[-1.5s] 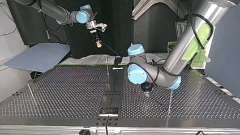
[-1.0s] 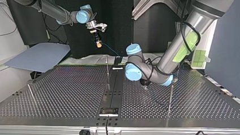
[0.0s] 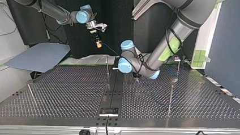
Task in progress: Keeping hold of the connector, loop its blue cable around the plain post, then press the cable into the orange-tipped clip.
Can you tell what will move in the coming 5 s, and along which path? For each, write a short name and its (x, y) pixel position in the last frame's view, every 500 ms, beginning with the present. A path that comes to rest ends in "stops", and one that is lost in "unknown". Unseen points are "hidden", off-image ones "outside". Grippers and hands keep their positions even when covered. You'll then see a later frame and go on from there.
robot's left gripper: (140, 79) (139, 78) (138, 72) (136, 71) (135, 67) (133, 63) (131, 62) (129, 62) (127, 63) (124, 62) (121, 59)

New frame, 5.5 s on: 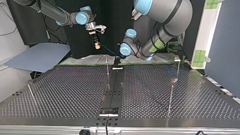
robot's left gripper: (122, 59) (120, 63) (121, 61) (120, 61) (120, 61) (120, 60) (120, 59) (119, 58) (117, 59) stops
robot's right gripper: (98, 46) (99, 46) (99, 45) (99, 45) (99, 45) (99, 45) (99, 46) (98, 47) (96, 51) (93, 52) (93, 51)

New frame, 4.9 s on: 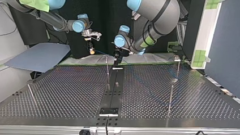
robot's left gripper: (115, 60) (117, 62) (120, 61) (119, 61) (119, 62) (118, 62) (117, 67) (117, 68) (118, 68) (119, 68) (118, 65)
robot's right gripper: (93, 52) (93, 52) (93, 51) (93, 50) (92, 53) (92, 52) (91, 53) (91, 57) (90, 60) stops

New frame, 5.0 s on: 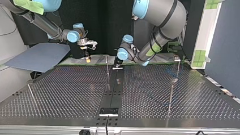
robot's left gripper: (118, 65) (115, 61) (114, 60) (114, 52) (112, 52) (111, 52) (111, 53) (109, 54) (110, 53) (110, 53) (114, 52)

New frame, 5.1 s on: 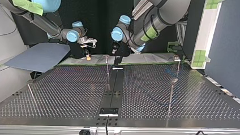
robot's left gripper: (115, 51) (115, 50) (114, 49) (116, 50) (117, 50) (118, 50) (119, 49) (119, 49) (120, 50) (121, 50) (122, 51)
robot's right gripper: (89, 57) (90, 55) (93, 53) (96, 50) (95, 48) (94, 46) (93, 47) (91, 48) (91, 47) (89, 48) (92, 46)

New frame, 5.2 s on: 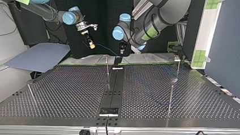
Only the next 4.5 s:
robot's left gripper: (123, 51) (123, 51) (117, 60) (117, 63) (119, 60) (116, 60) (120, 55) (120, 56) (116, 54) (119, 50)

